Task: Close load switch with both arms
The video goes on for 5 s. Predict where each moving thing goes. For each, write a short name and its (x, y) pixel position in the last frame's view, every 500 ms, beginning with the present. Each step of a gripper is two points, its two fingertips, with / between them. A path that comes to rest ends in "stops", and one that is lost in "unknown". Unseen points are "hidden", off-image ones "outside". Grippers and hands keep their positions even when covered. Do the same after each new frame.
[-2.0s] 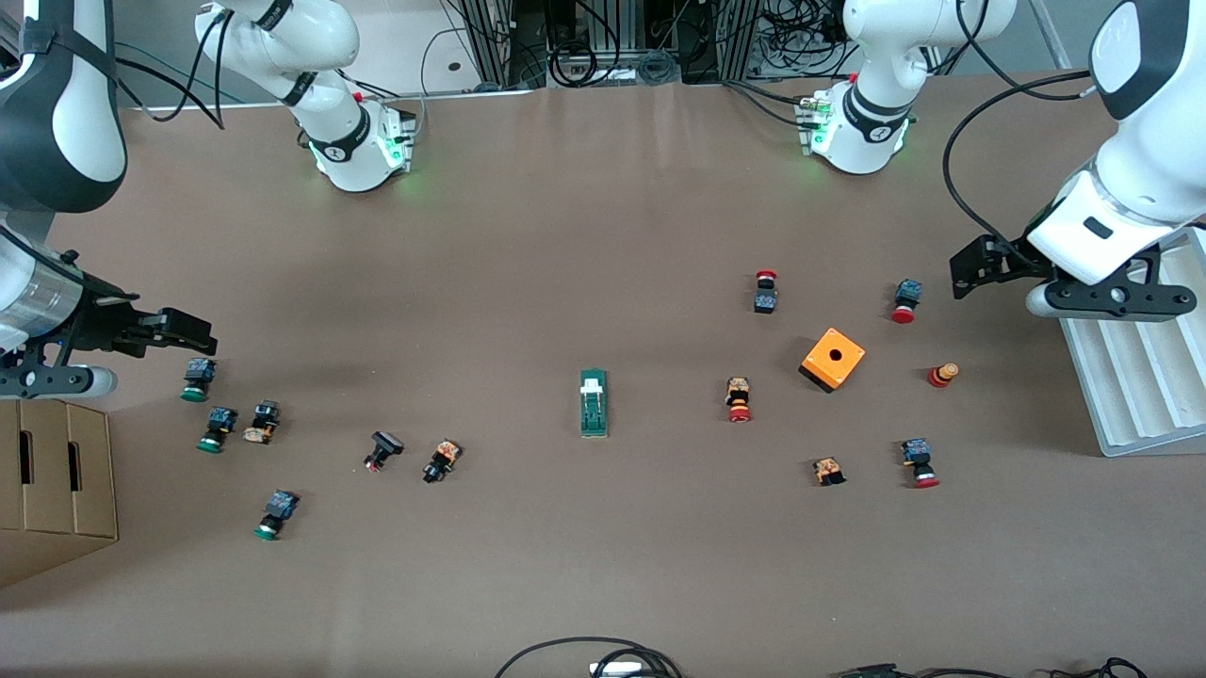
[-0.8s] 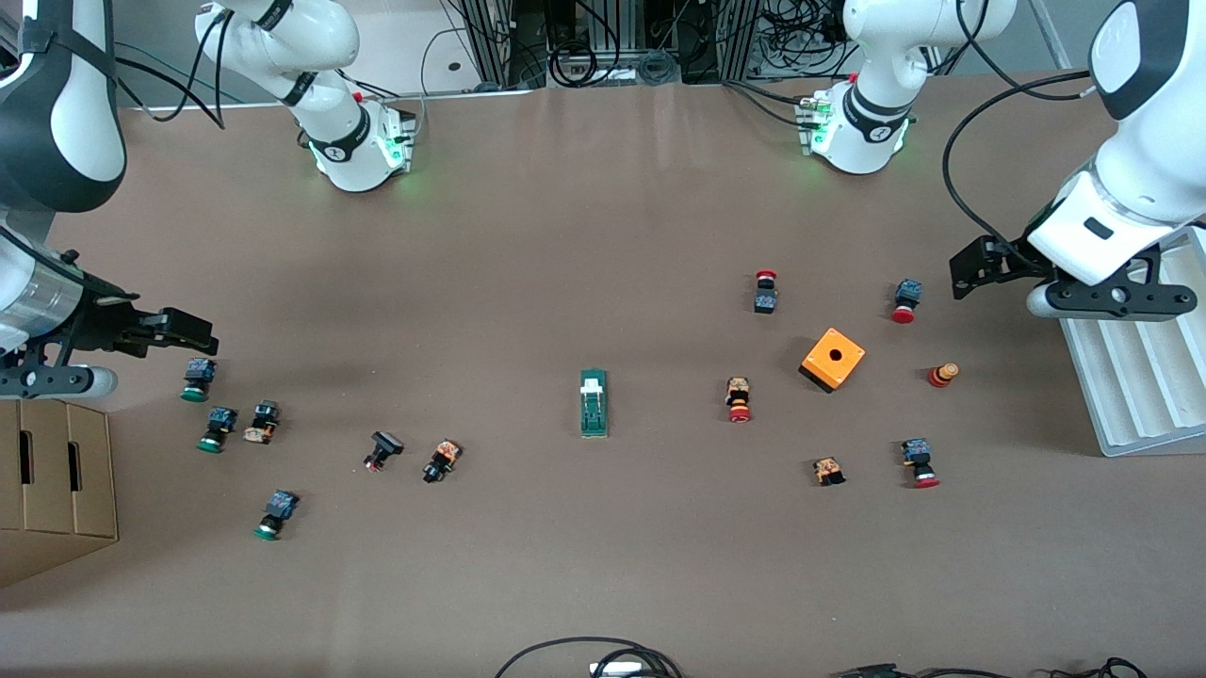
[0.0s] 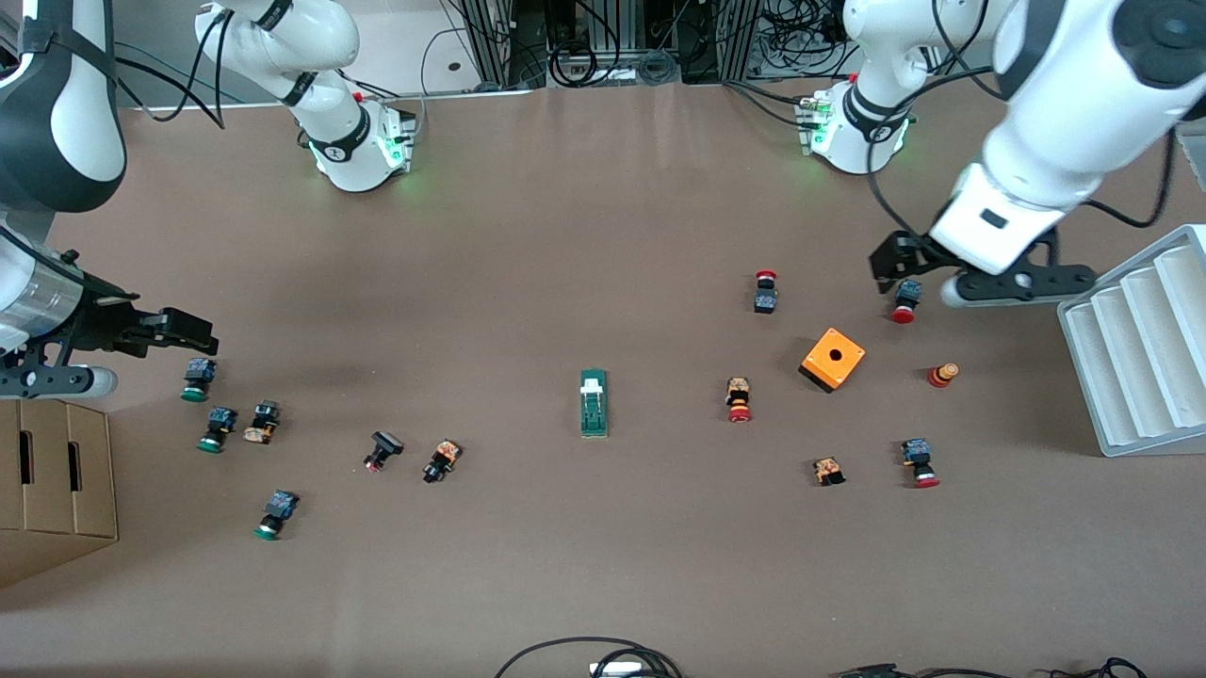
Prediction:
robot's left gripper: (884, 287)/(958, 282) (796, 301)/(865, 291) (679, 305)/(745, 293) (626, 322)/(689, 313) (587, 331)/(645, 318) (565, 349)/(619, 340) (555, 357)/(607, 352) (558, 364)/(608, 359) (571, 381)/(619, 377) stops
robot's right gripper: (150, 351)/(213, 349) (150, 351)/(214, 349) (150, 351)/(214, 349) (150, 351)/(214, 349) (150, 351)/(214, 349) (175, 359)/(238, 356) (194, 365)/(257, 359) (194, 369)/(258, 360) (196, 373)/(259, 359) (204, 375)/(265, 361) (207, 376)/(268, 361)

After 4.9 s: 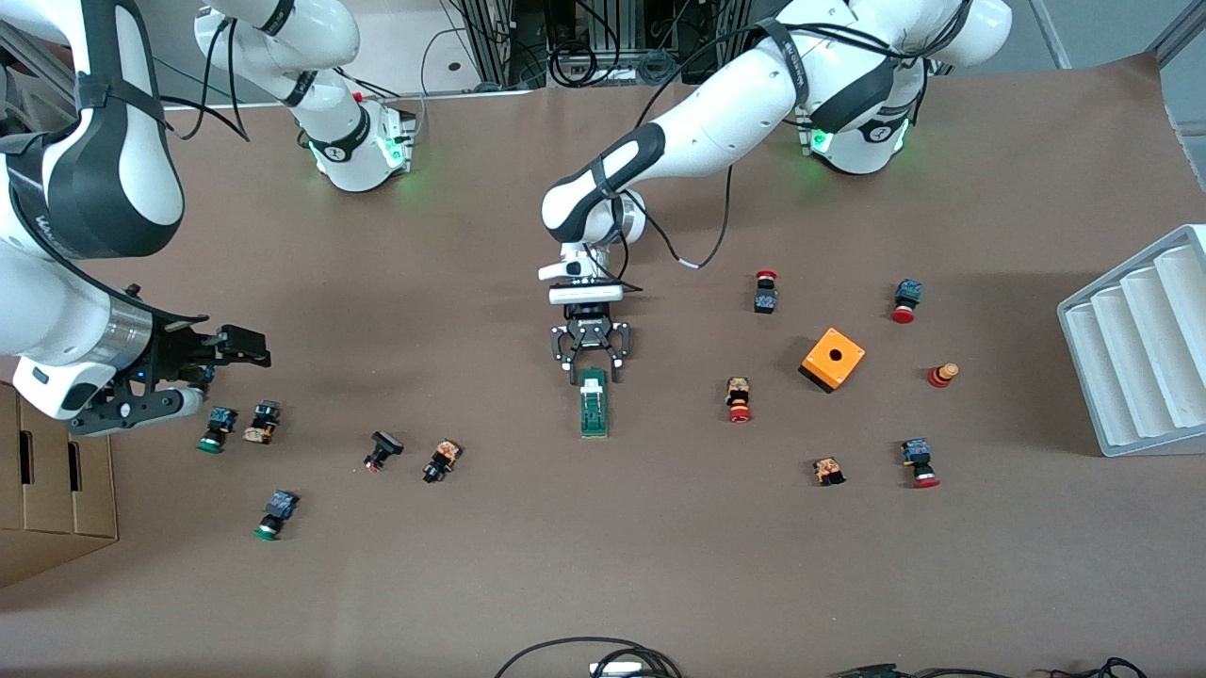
robot's right gripper: (206, 376)/(267, 361) (205, 377)/(264, 362) (218, 376)/(278, 359) (260, 386)/(317, 361) (312, 391)/(366, 360) (346, 407)/(388, 361) (395, 435)/(424, 381) (467, 438)/(487, 385) (509, 436)/(524, 385) (530, 420)/(544, 370) (551, 418)/(563, 369)

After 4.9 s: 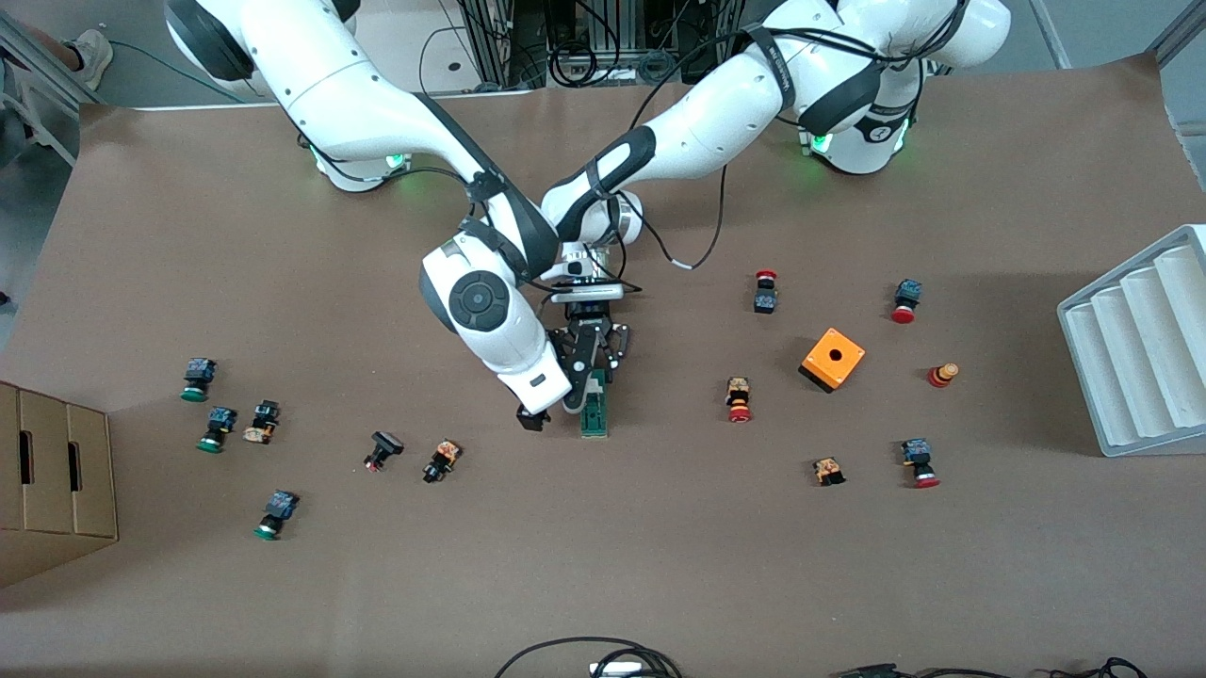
robot's right gripper: (546, 418)/(558, 368) (565, 414)/(577, 367) (569, 416)/(580, 370) (568, 420)/(579, 375) (569, 424)/(581, 380) (575, 423)/(587, 378) stops

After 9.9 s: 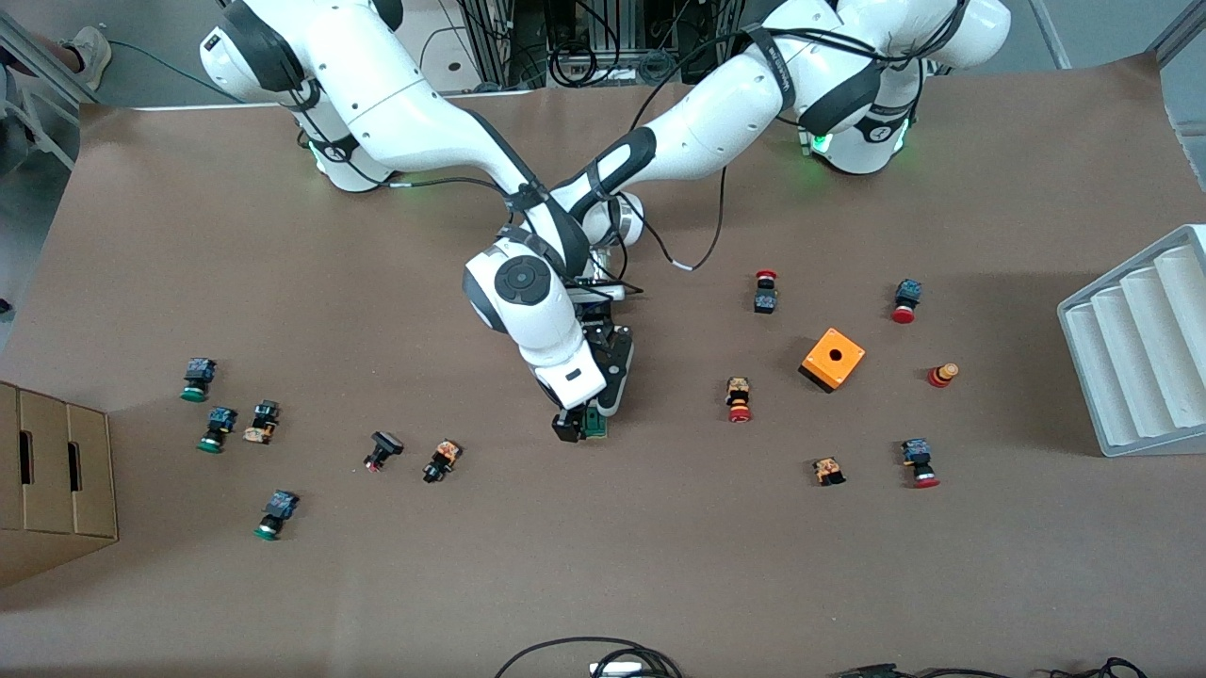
robot's right gripper: (582, 436)/(594, 398) (576, 443)/(589, 404) (578, 444)/(591, 406) (580, 447)/(593, 408) (582, 451)/(595, 412) (582, 454)/(595, 415) (581, 458)/(595, 419) (580, 463)/(594, 424) (581, 466)/(595, 427) stops

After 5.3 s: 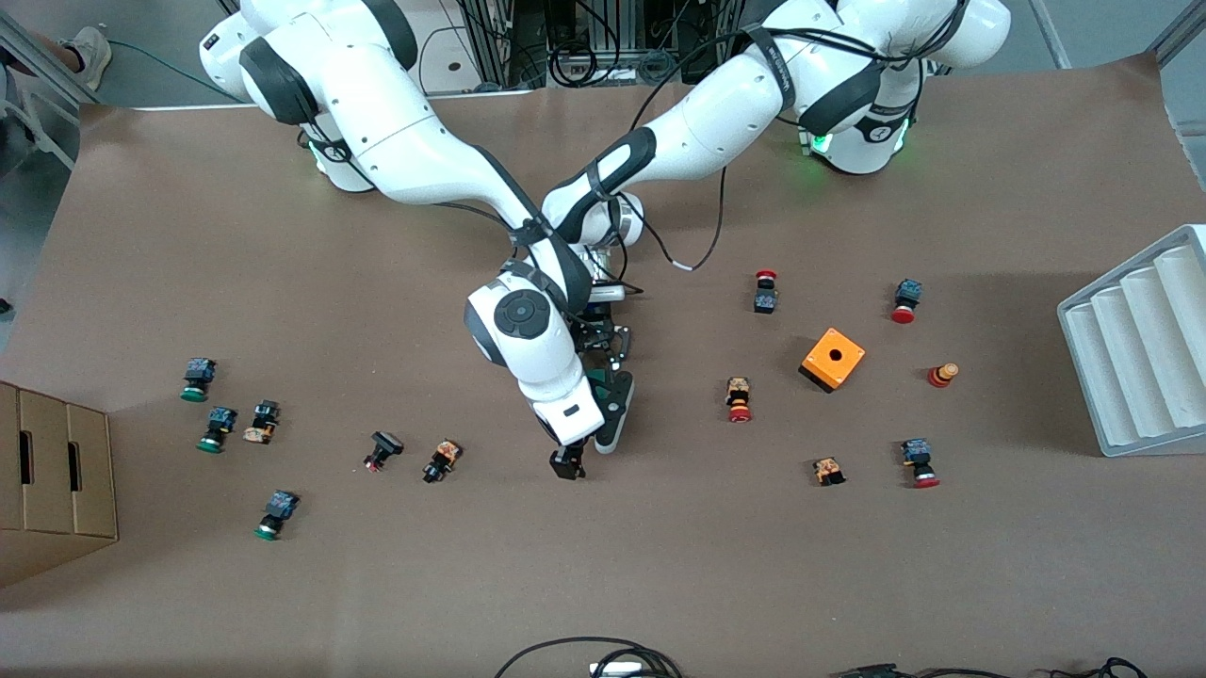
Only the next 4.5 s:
robot's left gripper: (581, 389)/(611, 386) (581, 389)/(611, 386) (581, 389)/(611, 386) (581, 389)/(611, 386) (581, 389)/(611, 386) (580, 389)/(612, 386) (570, 384)/(618, 380) (567, 371)/(613, 363) (566, 349)/(611, 338) (565, 320)/(611, 311)
robot's right gripper: (581, 474)/(595, 435) (582, 475)/(595, 437) (582, 476)/(595, 438) (581, 480)/(599, 435) (581, 473)/(603, 426) (561, 451)/(594, 403) (496, 457)/(546, 415) (401, 436)/(463, 405) (287, 423)/(351, 402) (191, 397)/(259, 384)

